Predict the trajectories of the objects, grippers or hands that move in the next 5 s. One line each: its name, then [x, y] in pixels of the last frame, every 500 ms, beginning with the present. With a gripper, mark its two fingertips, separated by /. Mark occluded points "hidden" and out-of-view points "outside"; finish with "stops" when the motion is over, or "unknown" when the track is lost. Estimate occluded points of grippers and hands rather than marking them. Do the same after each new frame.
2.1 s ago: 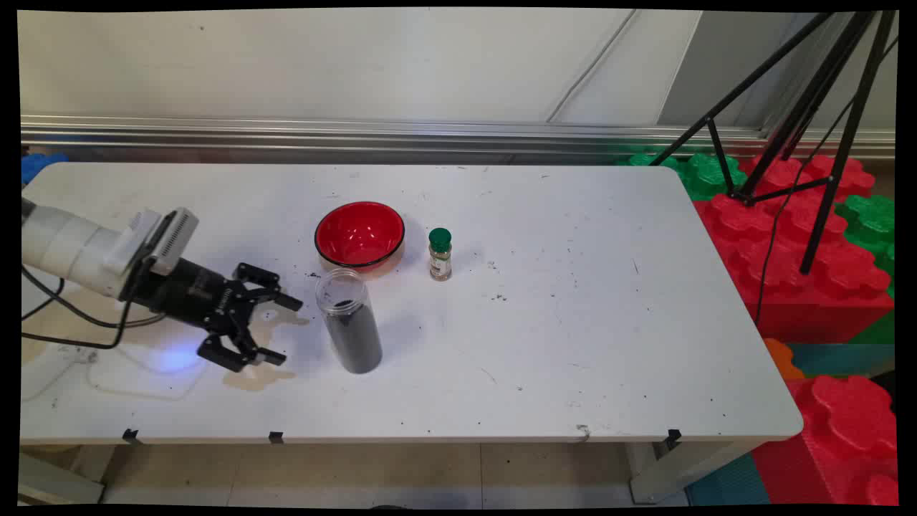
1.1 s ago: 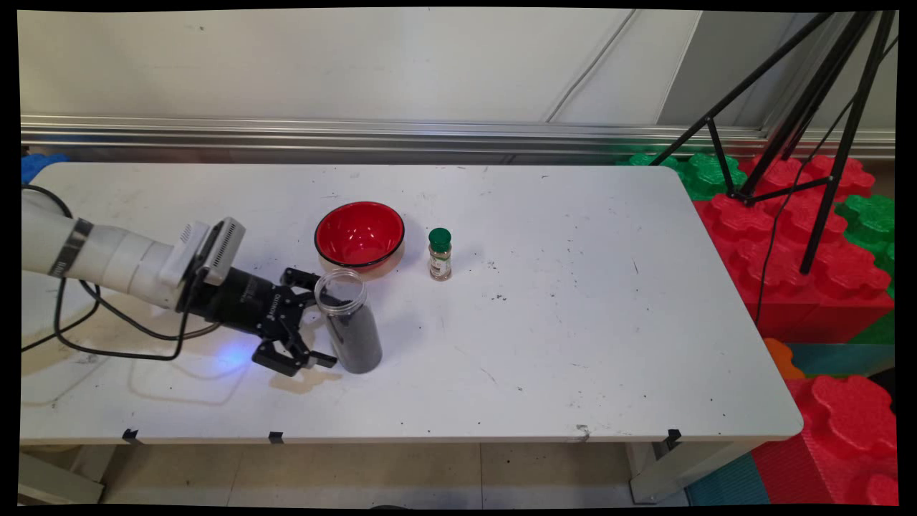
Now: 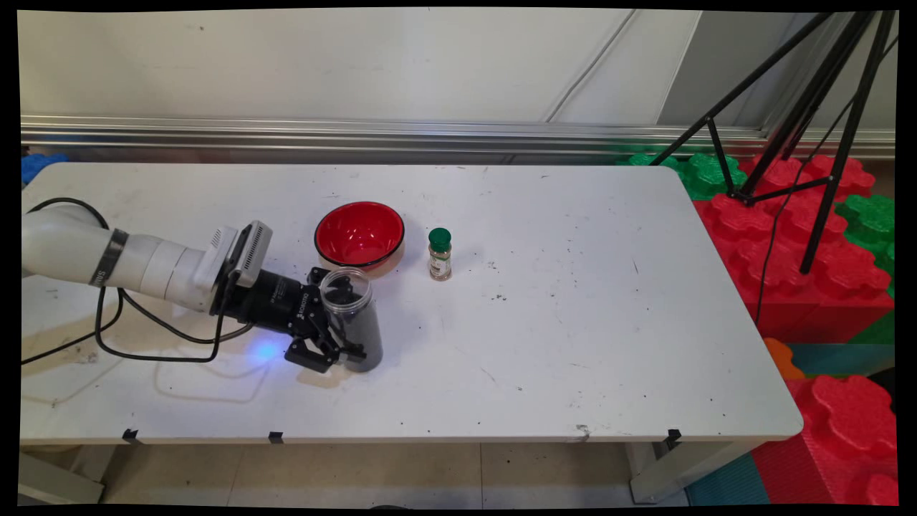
clear jar of dark grains: [352, 321] [352, 321] [351, 320] [352, 318] [349, 310] [348, 281] [352, 240] [356, 200] [361, 163] [361, 141] [358, 133]
robot gripper: [367, 302]/[364, 357] [366, 303]/[365, 357] [366, 304]/[366, 355] [366, 305]/[370, 347] [364, 295]/[368, 339] [364, 267]/[369, 311] [367, 229]/[372, 271] [370, 191]/[376, 230] [375, 156]/[381, 193] [374, 132]/[379, 168] [370, 120]/[374, 158]

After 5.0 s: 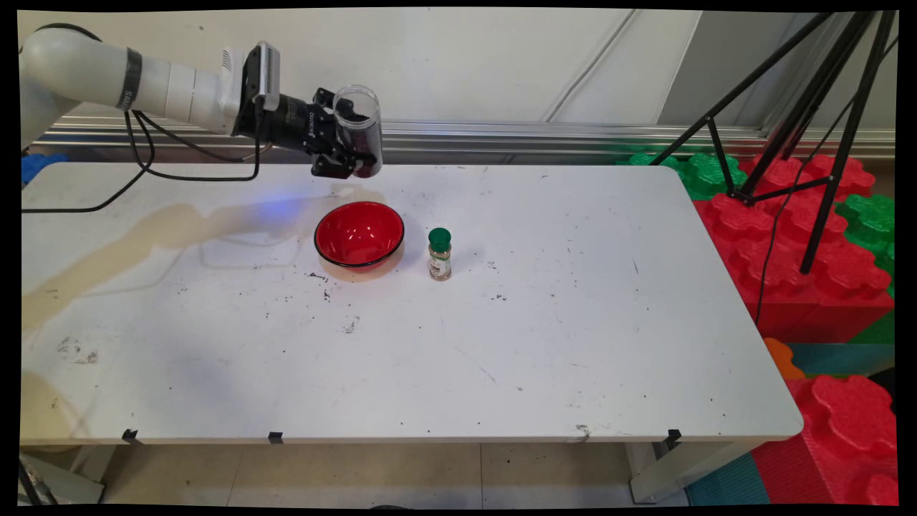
clear jar of dark grains: [358, 133] [355, 138] [352, 145] [350, 156] [351, 166] [352, 170] [353, 171] [354, 169] stops
robot gripper: [370, 120]/[374, 158] [367, 124]/[369, 163] [365, 129]/[363, 169] [366, 138]/[361, 174] [367, 146]/[360, 176] [370, 149]/[361, 175] [372, 151]/[363, 172] [374, 153]/[365, 169] [377, 152]/[367, 168] stops

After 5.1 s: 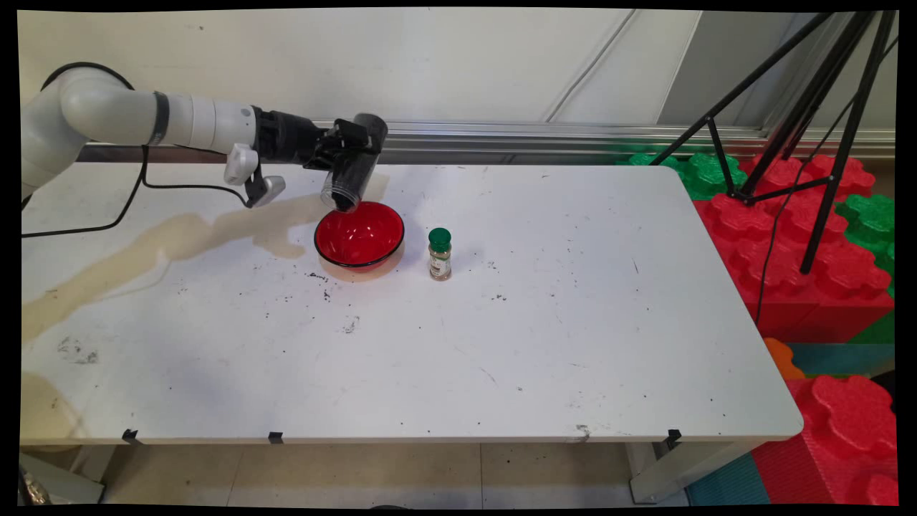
robot gripper: [378, 151]/[370, 161] [379, 151]/[370, 158] [380, 151]/[371, 156] [379, 150]/[371, 155] [378, 149]/[369, 158] [372, 148]/[362, 169] [368, 145]/[357, 175] [364, 141]/[355, 176] [361, 136]/[353, 176] [363, 137]/[356, 180] [368, 140]/[360, 186]

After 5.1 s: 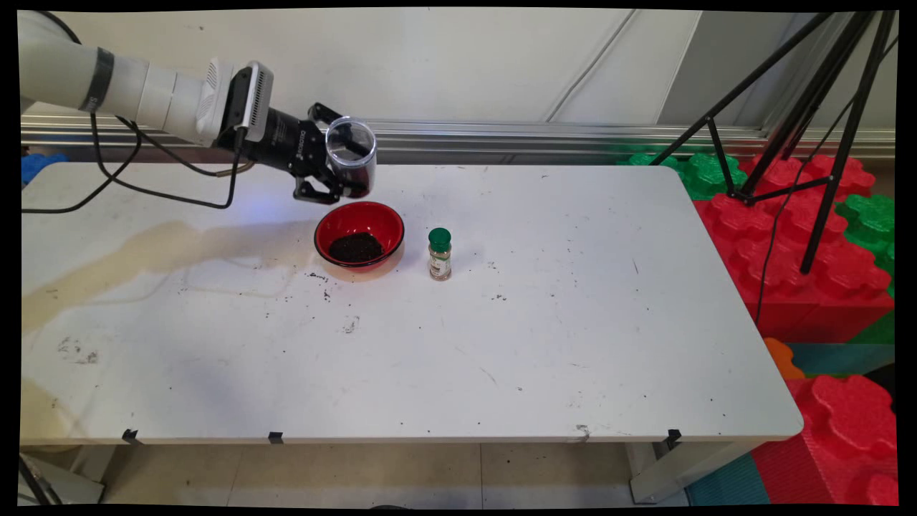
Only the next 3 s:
clear jar of dark grains: [352, 158] [363, 191] [375, 224] [391, 261] [407, 298] [416, 318] [423, 330]
robot gripper: [368, 140]/[361, 186] [380, 178]/[374, 223] [392, 216]/[388, 260] [408, 253]/[404, 296] [424, 290]/[420, 333] [434, 309]/[429, 352] [440, 320]/[436, 363]

